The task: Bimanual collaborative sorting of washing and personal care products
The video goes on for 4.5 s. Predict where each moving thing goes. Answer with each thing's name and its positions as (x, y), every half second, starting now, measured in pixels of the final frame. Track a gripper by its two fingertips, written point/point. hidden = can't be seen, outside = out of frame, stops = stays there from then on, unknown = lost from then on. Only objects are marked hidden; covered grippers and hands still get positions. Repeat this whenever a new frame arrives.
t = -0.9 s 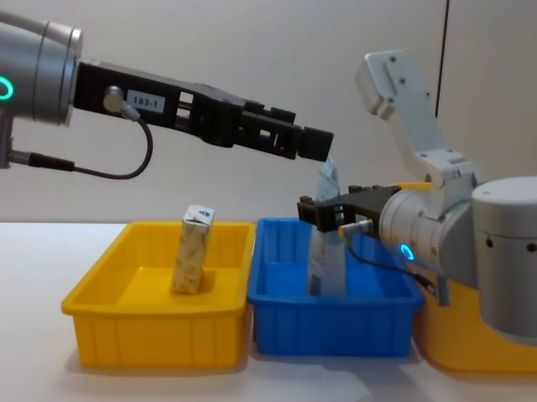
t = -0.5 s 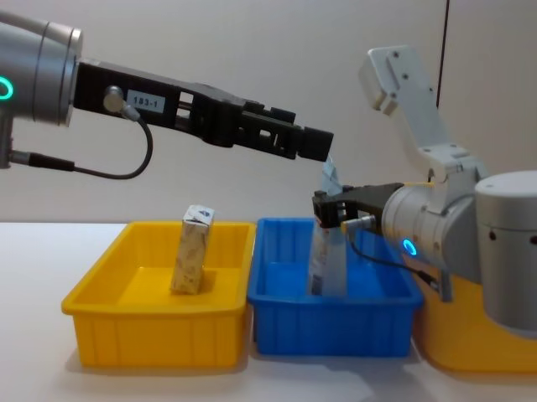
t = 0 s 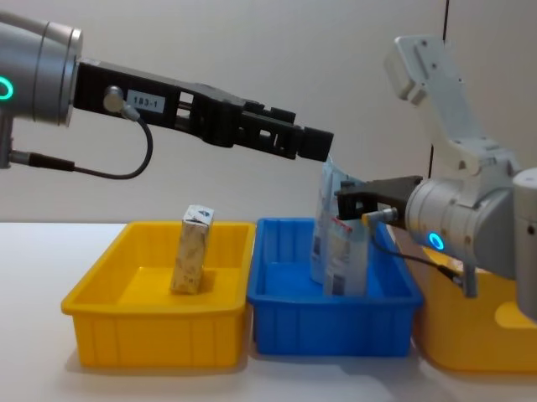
white and light blue tube with red stripe: (347, 250) (345, 214) (346, 131) (393, 148) (441, 164) (481, 192) (491, 268) (498, 313) stops
right gripper: (342, 199)/(350, 192) (352, 161)/(359, 154) (362, 71)/(369, 66) (408, 87)/(417, 83) (455, 103)/(464, 100) (490, 117)/(505, 114) (477, 122)/(514, 118) (458, 108)/(516, 106) (440, 87)/(502, 87) (438, 99)/(494, 92)

